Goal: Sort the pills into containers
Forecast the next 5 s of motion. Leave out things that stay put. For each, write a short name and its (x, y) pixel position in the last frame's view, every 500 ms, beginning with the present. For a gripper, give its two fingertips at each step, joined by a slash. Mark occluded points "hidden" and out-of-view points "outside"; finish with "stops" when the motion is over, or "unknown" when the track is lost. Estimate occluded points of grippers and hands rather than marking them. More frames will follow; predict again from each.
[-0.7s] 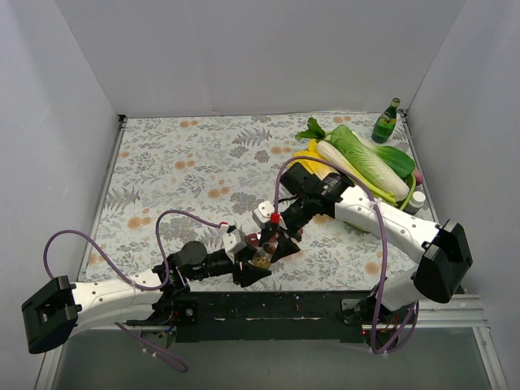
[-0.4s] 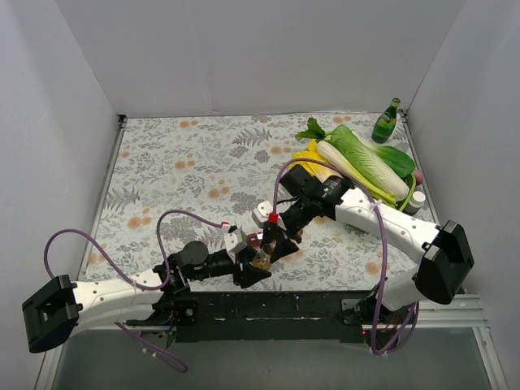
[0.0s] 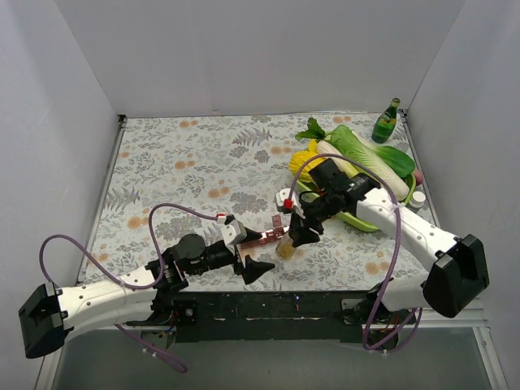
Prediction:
clear bottle of yellow pills: (286, 246) (356, 246) (375, 246) stops
robot's left gripper: (262, 236)/(275, 263) (247, 231)/(262, 258) (245, 231)/(260, 258) (248, 241)/(260, 267) (241, 229)/(251, 253) (244, 234)/(251, 257) (248, 239)/(251, 248) (249, 238)/(252, 247) stops
robot's right gripper: (292, 245)/(289, 232) (360, 241)/(366, 229) (368, 254)/(379, 232) (332, 244)/(332, 218) (289, 224)/(288, 205) (277, 221)/(278, 208) (275, 219)/(276, 207) (272, 223)/(273, 211) (274, 229)/(276, 219) (282, 243)/(284, 234) (277, 225)/(277, 222)

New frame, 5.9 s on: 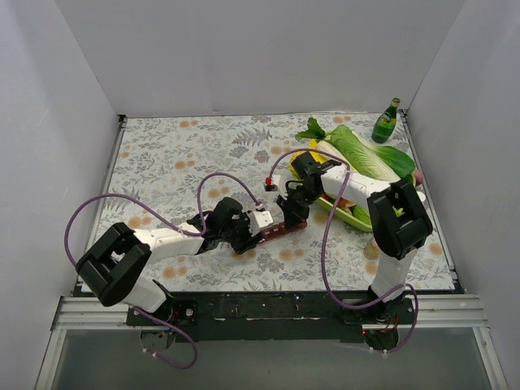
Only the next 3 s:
robot's right gripper: (285, 228)/(285, 228) (288, 236)/(288, 236) (281, 222)/(281, 222) (285, 230)/(285, 230) (275, 225)/(275, 225) (269, 234)/(269, 234) (271, 237)/(271, 237)

